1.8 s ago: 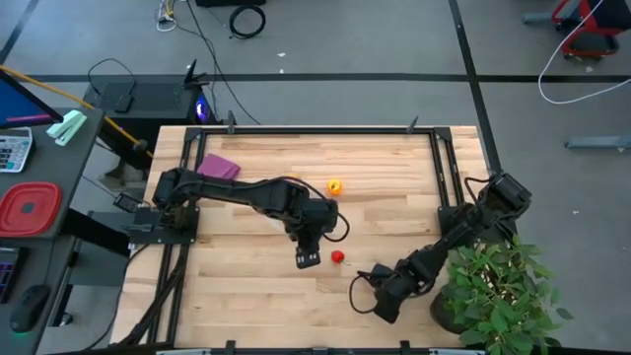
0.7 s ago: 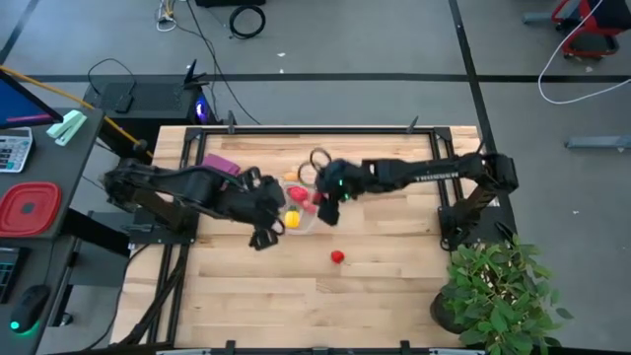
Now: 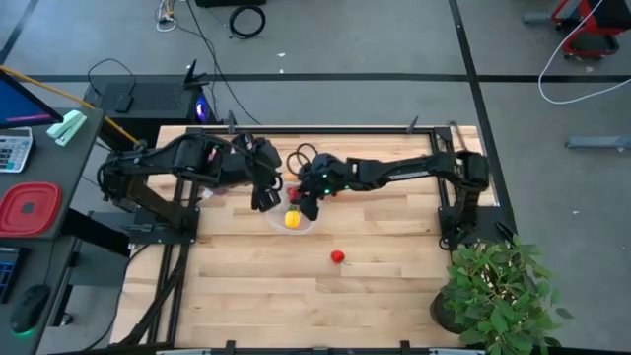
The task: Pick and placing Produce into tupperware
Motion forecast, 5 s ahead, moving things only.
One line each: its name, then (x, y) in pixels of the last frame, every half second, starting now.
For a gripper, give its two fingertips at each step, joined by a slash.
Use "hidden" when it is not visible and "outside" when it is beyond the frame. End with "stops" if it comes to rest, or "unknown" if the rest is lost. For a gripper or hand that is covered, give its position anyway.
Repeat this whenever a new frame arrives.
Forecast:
red strawberry: (296, 195) hidden hidden hidden (305, 219) stops
robot's left gripper: (277, 165)/(281, 174) (274, 164)/(278, 174) (275, 164)/(279, 174) (274, 160)/(278, 174) (276, 153)/(277, 168) (279, 158)/(277, 171) (281, 158)/(278, 169) (293, 165)/(288, 176) (296, 171)/(291, 182) (293, 174)/(289, 185) (292, 175)/(289, 184)
robot's right gripper: (290, 202)/(293, 193) (293, 212)/(297, 204) (295, 213)/(300, 201) (312, 217)/(315, 203) (351, 228)/(352, 210) (381, 216)/(380, 198) (400, 200)/(401, 182) stops

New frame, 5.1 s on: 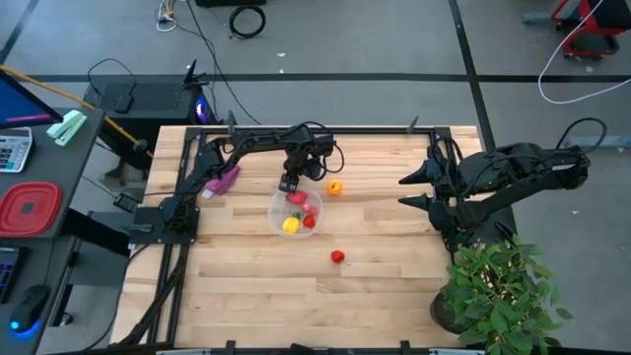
robot's left gripper: (291, 175)/(289, 183) (298, 165)/(296, 171) (295, 168)/(292, 177) (277, 163)/(272, 177) (287, 158)/(280, 171) (297, 161)/(289, 174) (300, 164)/(293, 176) (293, 161)/(288, 173) (297, 163)/(292, 175) (298, 164)/(294, 176) (300, 168)/(296, 178)

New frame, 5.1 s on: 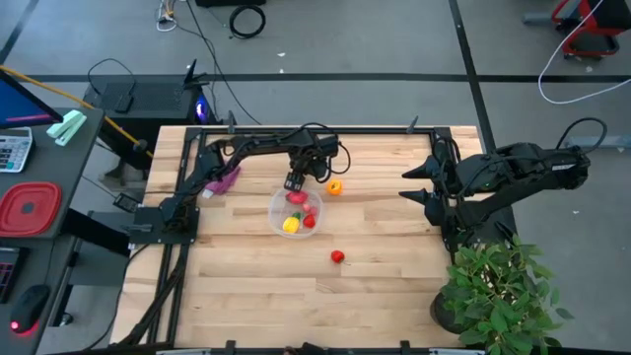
yellow toy pineapple: (292, 223) (292, 223) (292, 223) (292, 223) (290, 221) (281, 215) stops
robot's left gripper: (301, 168)/(296, 179) (306, 164)/(302, 175) (303, 165)/(300, 176) (308, 193)/(303, 205) (300, 206)/(297, 218) (298, 211)/(294, 224) (289, 204)/(286, 220) (317, 183)/(316, 201) (314, 165)/(318, 181) (335, 163)/(341, 179) (335, 170)/(343, 186)

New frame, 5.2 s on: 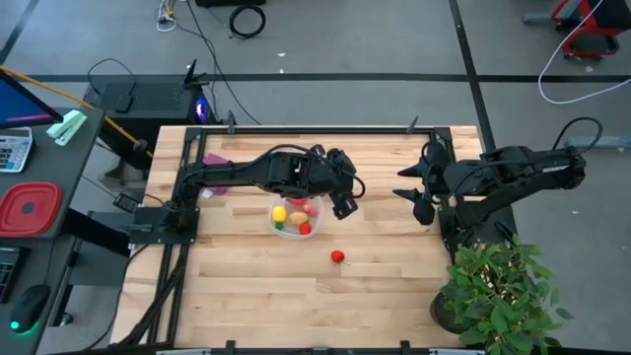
orange bell pepper: hidden (334, 186) (334, 186) hidden hidden (334, 186) (334, 186) (333, 186) (333, 187) (327, 194) (312, 213)
robot's left gripper: (342, 170)/(351, 184) (344, 151)/(355, 162) (339, 143)/(347, 154) (331, 172)/(338, 182) (332, 179)/(337, 192) (333, 172)/(339, 186) (331, 177)/(337, 190) (332, 179)/(338, 192) (332, 181)/(338, 193) (329, 187)/(334, 200) (313, 203)/(318, 218)

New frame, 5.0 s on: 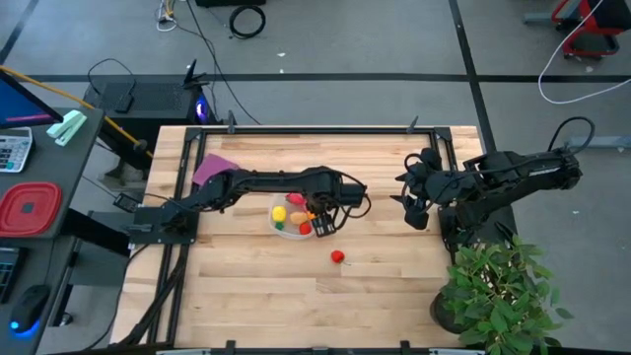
tan potato: (299, 218) (288, 224) (287, 226) (288, 226) hidden hidden hidden hidden hidden hidden hidden
robot's left gripper: (313, 203)/(318, 218) (299, 207)/(305, 222) (299, 203)/(305, 220) (307, 203)/(318, 220) (293, 178)/(305, 198) (296, 182)/(304, 205) stops
robot's right gripper: (391, 196)/(396, 179) (392, 196)/(398, 180) (392, 196)/(398, 179) (392, 195)/(398, 179) (374, 223)/(377, 206) (351, 268)/(355, 251) (333, 258)/(339, 244) (334, 260)/(341, 246) (334, 263)/(341, 249) stops

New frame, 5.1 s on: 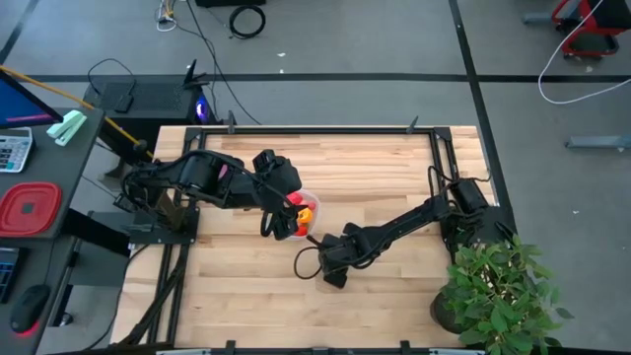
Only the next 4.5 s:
robot's left gripper: (299, 182)/(307, 205) (299, 181)/(307, 205) (281, 139)/(294, 157) (262, 123)/(277, 138) (263, 122)/(278, 137) (263, 122)/(278, 138) (262, 123)/(276, 139) (261, 125)/(275, 141) (233, 128)/(245, 143) (183, 132)/(186, 152)
robot's right gripper: (333, 262)/(337, 251) (319, 239)/(322, 227) (307, 218)/(309, 206) (301, 219)/(305, 209) (302, 221)/(306, 208) (298, 218)/(302, 205) (301, 215)/(304, 203) (310, 207)/(312, 196) (393, 196)/(391, 187) (440, 190)/(437, 181)

